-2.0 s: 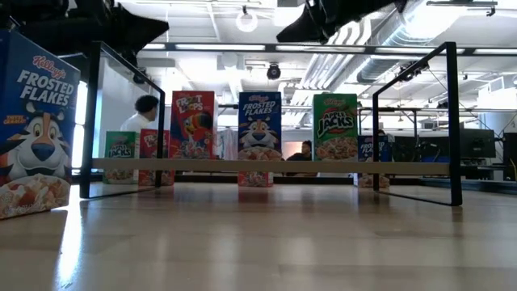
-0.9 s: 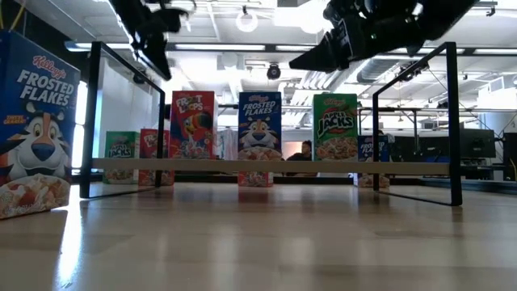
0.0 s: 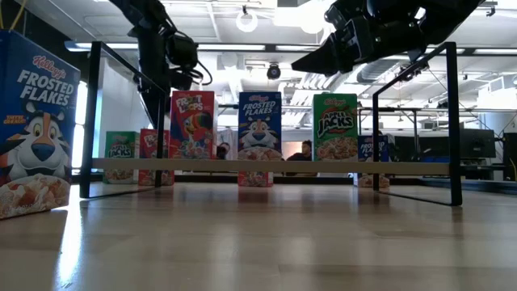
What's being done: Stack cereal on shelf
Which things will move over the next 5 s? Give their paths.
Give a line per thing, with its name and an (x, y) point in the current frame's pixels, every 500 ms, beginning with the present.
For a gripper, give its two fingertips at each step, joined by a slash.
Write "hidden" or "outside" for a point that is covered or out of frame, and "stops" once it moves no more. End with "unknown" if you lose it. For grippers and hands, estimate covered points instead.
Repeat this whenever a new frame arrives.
red Froot Loops box: (157, 158) (157, 158) (157, 158) (156, 157) (155, 157) (155, 157) (155, 157) (155, 157) (157, 154) (165, 127) (174, 83)
robot's left gripper: (157, 128)/(158, 127) (157, 132)/(158, 129) (157, 129)/(159, 125) (156, 132)/(157, 130) (156, 131)/(158, 128) (155, 131)/(157, 128) (155, 128)/(158, 126) (154, 134)/(156, 134) (148, 140)/(149, 140) (157, 111)/(158, 111) (157, 34)/(155, 30)

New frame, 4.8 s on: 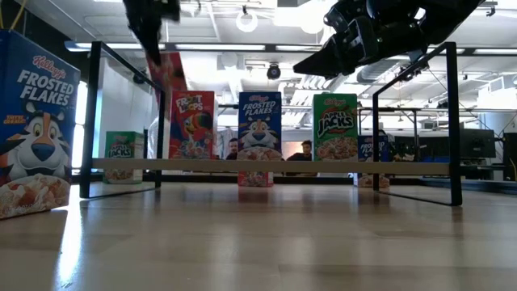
red Froot Loops box: (171, 84) (178, 82) (185, 81) (187, 86) (181, 109) (181, 115) (178, 119) stops
robot's left gripper: (159, 65)/(158, 64) (162, 6)/outside (184, 32)/(177, 22) (185, 73)/(177, 66) (179, 94)/(172, 90) (182, 94)/(173, 88) (190, 74)/(182, 68) (171, 54)/(163, 47) (165, 85)/(165, 85) (148, 122)/(148, 122) (164, 125)/(164, 125)

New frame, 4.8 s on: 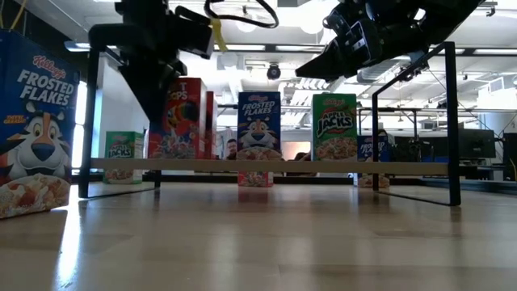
robot's left gripper: (159, 124)/(159, 124) (168, 124)/(168, 124) (176, 124)/(176, 124) (172, 119)/(172, 119) (214, 28)/(214, 28) (244, 26)/(244, 26) (231, 50)/(231, 50) (220, 79)/(220, 79) (216, 79)/(216, 79) (211, 60)/(211, 60) (199, 40)/(199, 40)
robot's right gripper: (296, 72)/(296, 72) (296, 72)/(296, 72) (296, 72)/(296, 72) (296, 72)/(296, 72) (294, 64)/(294, 64) (312, 46)/(312, 46) (352, 98)/(354, 98) (360, 130)/(358, 129) (365, 138)/(364, 136) (366, 145)/(366, 144) (364, 144)/(365, 145)

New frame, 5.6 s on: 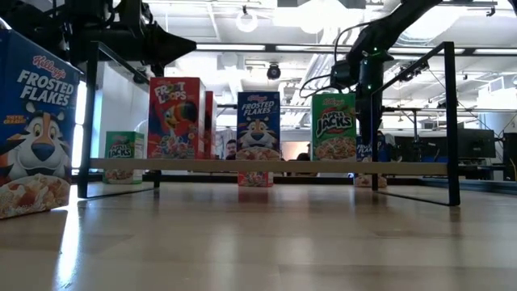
blue Frosted Flakes box: (371, 162) (366, 151) (356, 130) (330, 114) (299, 99) (268, 83) (254, 100) (252, 116) (254, 120) stops
robot's left gripper: (198, 46)/(198, 45) (191, 50)/(191, 50) (175, 59)/(175, 59) stops
robot's right gripper: (363, 146)/(366, 147) (365, 149)/(367, 150) (354, 121)/(356, 122) (329, 48)/(330, 51) (300, 12)/(299, 22) (269, 62)/(269, 71) (257, 81)/(258, 87) (252, 94)/(255, 99) (259, 95)/(262, 101) stops

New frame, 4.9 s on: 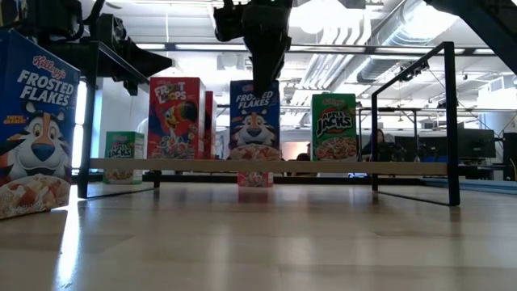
robot's right gripper: (257, 97)/(260, 101) (257, 94)/(259, 101) (244, 67)/(247, 75) (258, 66)/(257, 68) (228, 47)/(228, 48) outside outside outside outside outside outside

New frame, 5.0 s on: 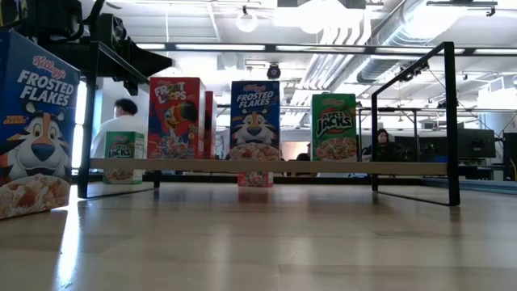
green Apple Jacks box: hidden (334, 74) (347, 95) (354, 115) (356, 121) (356, 121) (356, 121) (356, 121) (354, 122) (352, 122) (345, 123)
robot's right gripper: outside (365, 27)/(364, 39) (362, 81)/(359, 87) (360, 99)/(357, 103) (356, 101)/(352, 105) (342, 58)/(342, 69) (364, 61)/(364, 61) (366, 61)/(366, 61) (418, 103)/(418, 103) (391, 110)/(391, 110) (385, 111)/(385, 111)

